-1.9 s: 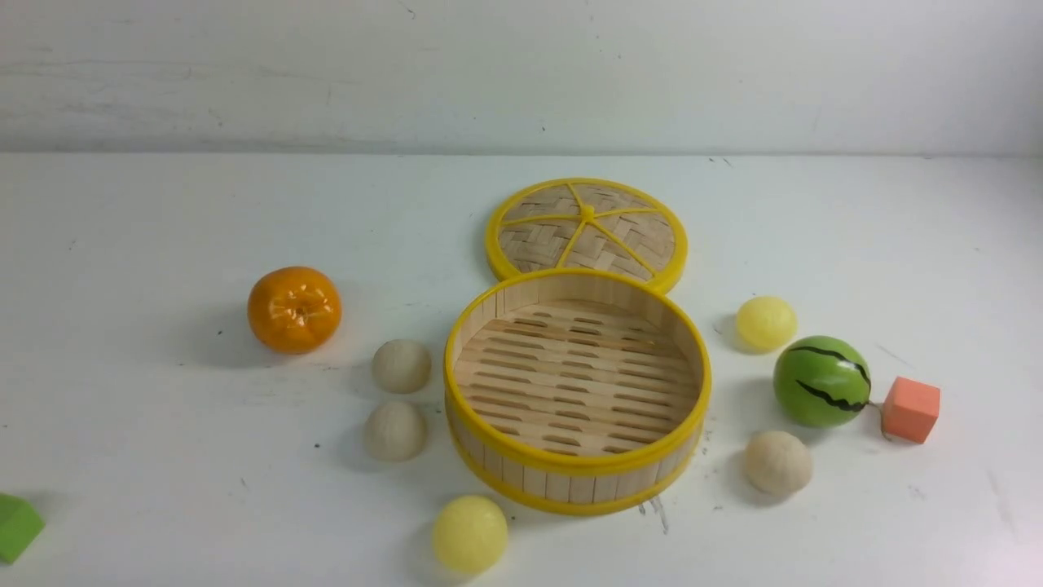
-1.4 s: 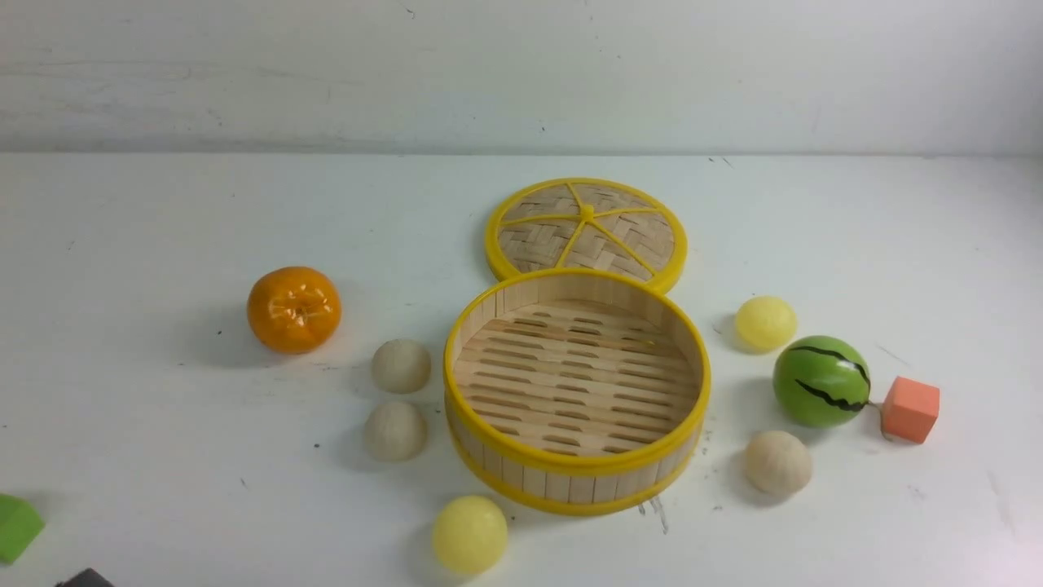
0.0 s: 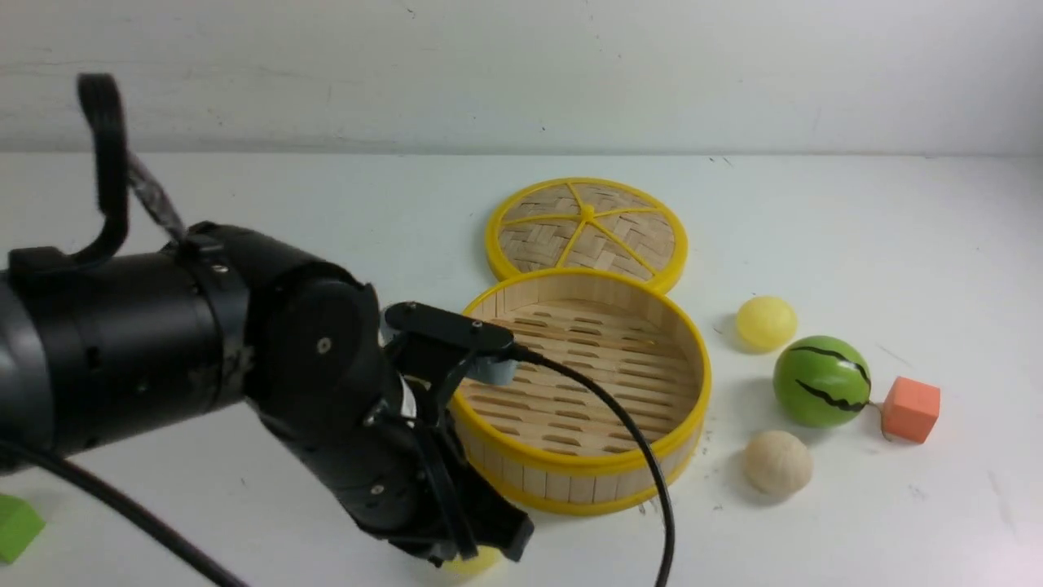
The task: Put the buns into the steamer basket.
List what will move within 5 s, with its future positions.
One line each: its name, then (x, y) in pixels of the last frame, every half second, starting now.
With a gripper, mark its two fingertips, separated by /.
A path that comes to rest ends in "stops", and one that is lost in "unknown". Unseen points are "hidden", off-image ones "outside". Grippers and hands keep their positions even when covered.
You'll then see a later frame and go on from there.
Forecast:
yellow bun: (469, 535) (469, 535) (469, 533) (507, 417) (561, 426) stops
white bun: hidden hidden (394, 430) (394, 430) (394, 430) (394, 430) (394, 430) (398, 434) (481, 355) (509, 339) (499, 366)
robot's left gripper: (454, 544)/(454, 544) (468, 518)/(492, 532) (481, 513)/(494, 521) (512, 402)/(512, 402) (566, 413)/(573, 418) (423, 338)/(445, 348) (385, 407)/(401, 412) (387, 412)/(414, 419) (443, 321)/(443, 321) (493, 356)/(499, 359) (390, 286)/(420, 296)

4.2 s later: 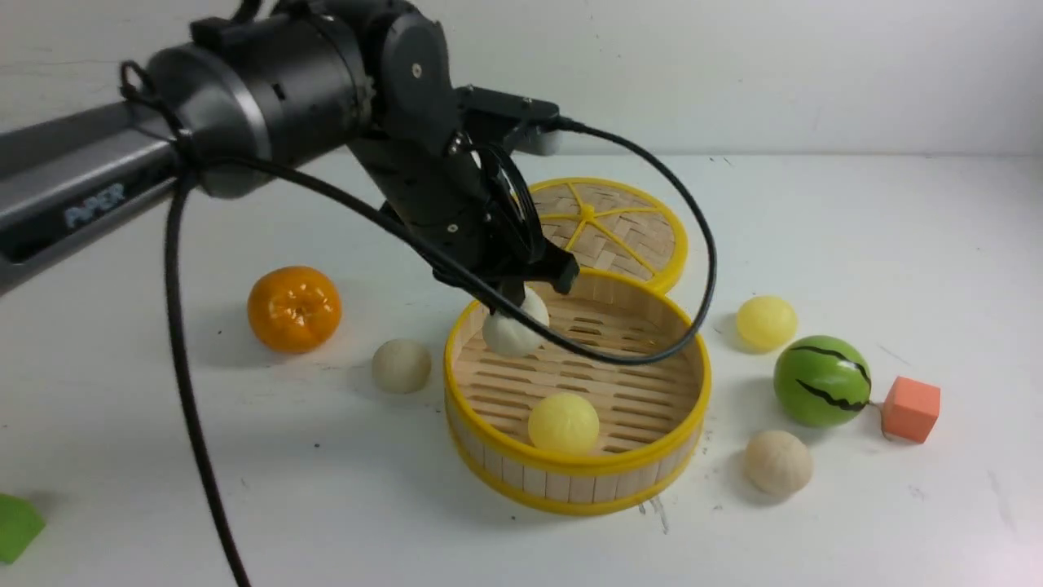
white bun: (515, 323) (505, 350) (497, 372) stops
white bun: (401, 365) (401, 365) (401, 365) (401, 365) (414, 346) (479, 283) (542, 334) stops
robot's left gripper: (509, 302)/(509, 302) (477, 327)/(508, 341) (374, 322)/(381, 323) (385, 336)/(413, 343) (401, 350)/(406, 352) (509, 260)/(509, 260) (540, 323)/(552, 328) (504, 174)/(516, 177) (276, 302)/(276, 302) (171, 510)/(171, 510) (187, 555)/(187, 555)

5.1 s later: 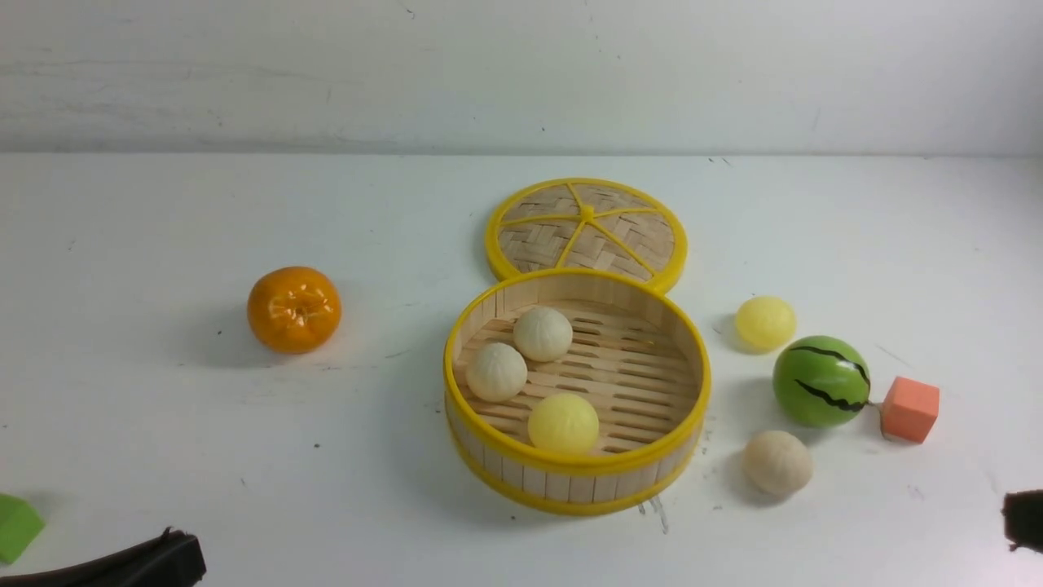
white bun: (777, 463) (777, 463) (777, 463) (777, 465) (772, 462) (669, 363) (640, 393) stops
yellow bun: (764, 323) (764, 323) (764, 323) (764, 323) (764, 323) (764, 323) (764, 323) (764, 323) (765, 323) (766, 323) (748, 269)
robot's right gripper: (1015, 512)/outside (803, 454)/(833, 454) (769, 421)/(800, 418) (764, 440)/(795, 437) (776, 445)/(778, 445) (663, 343)/(665, 342) (620, 361)/(665, 355) (763, 285)/(812, 282) (753, 294)/(784, 297) (756, 305)/(777, 307) (763, 259)/(765, 259)

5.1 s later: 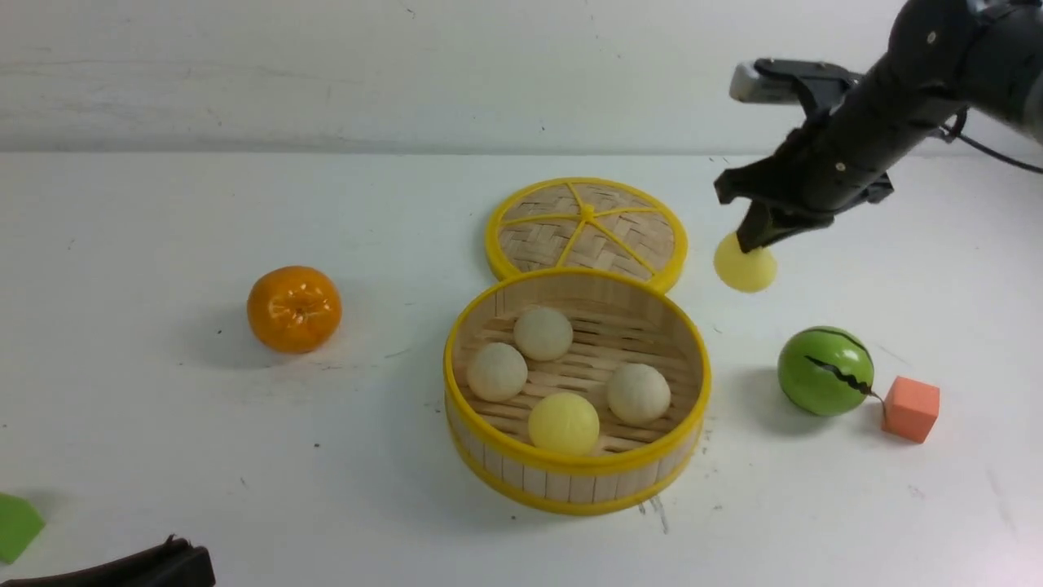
yellow bun: (745, 261) (606, 328) stops
robot's left gripper: (187, 562)/(200, 569) (187, 562)/(201, 569) (186, 561)/(201, 570) (185, 561)/(202, 570) (184, 560)/(203, 571) (183, 560)/(204, 571) (183, 563)/(207, 576) (184, 566)/(209, 579) (183, 565)/(209, 579) outside outside
robot's right gripper: (743, 242)/(745, 242) (602, 306)/(605, 305) (598, 303)/(646, 295) (834, 242)/(864, 240) (992, 477)/(1000, 475) outside outside stops

